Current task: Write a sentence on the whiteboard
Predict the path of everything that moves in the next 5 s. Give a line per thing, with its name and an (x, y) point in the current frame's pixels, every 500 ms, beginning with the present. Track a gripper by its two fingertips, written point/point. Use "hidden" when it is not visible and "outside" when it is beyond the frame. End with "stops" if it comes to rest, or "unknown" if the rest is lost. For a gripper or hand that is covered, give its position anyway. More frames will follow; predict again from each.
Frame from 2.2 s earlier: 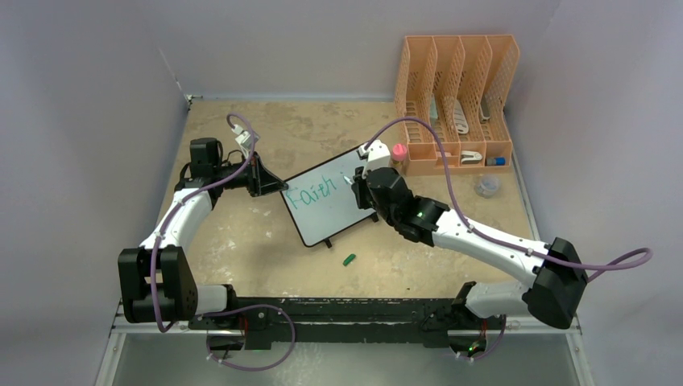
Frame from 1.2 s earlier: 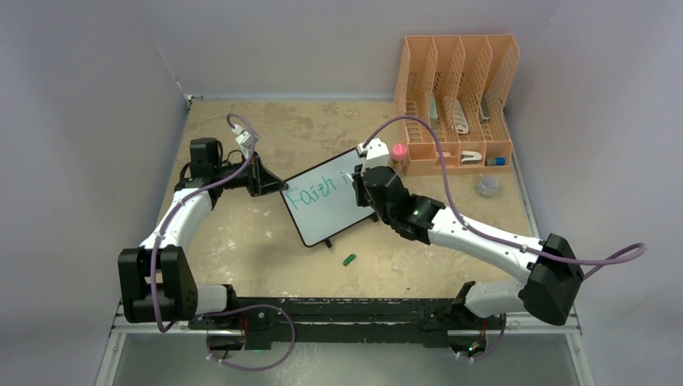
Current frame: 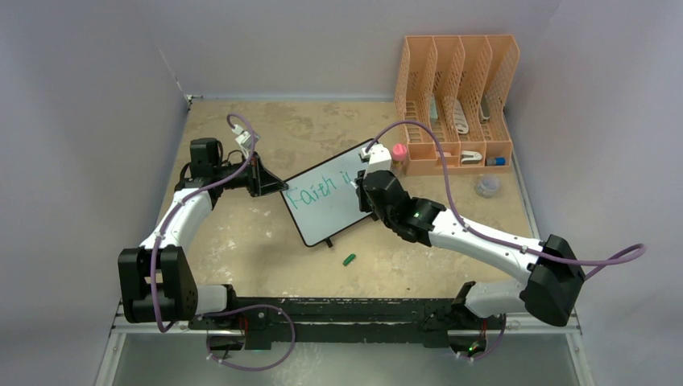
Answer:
white marker with green ink: (359, 187) (357, 184) (356, 181) (357, 180) (359, 179) (361, 181) (364, 184) (359, 192) (342, 209) (333, 222) (329, 226)
robot's right gripper: (359, 188)/(362, 188) (357, 184)/(360, 183) (356, 181)/(358, 181) (355, 181)/(358, 181) (359, 179)/(361, 178) (360, 180)/(363, 179) (363, 186)/(366, 186) (365, 185)/(368, 184) (338, 213)/(341, 212) (333, 222)/(336, 221) (330, 225)/(333, 223)

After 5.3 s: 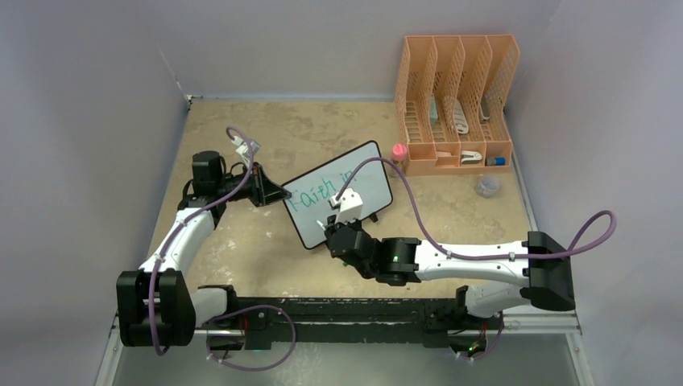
white marker with green ink: (327, 229) (324, 232) (319, 239) (315, 241) (314, 239) stops
robot's right gripper: (326, 230)/(329, 229) (323, 234)/(326, 233) (319, 240)/(322, 239) (313, 242)/(316, 240) (313, 241)/(316, 240) stops

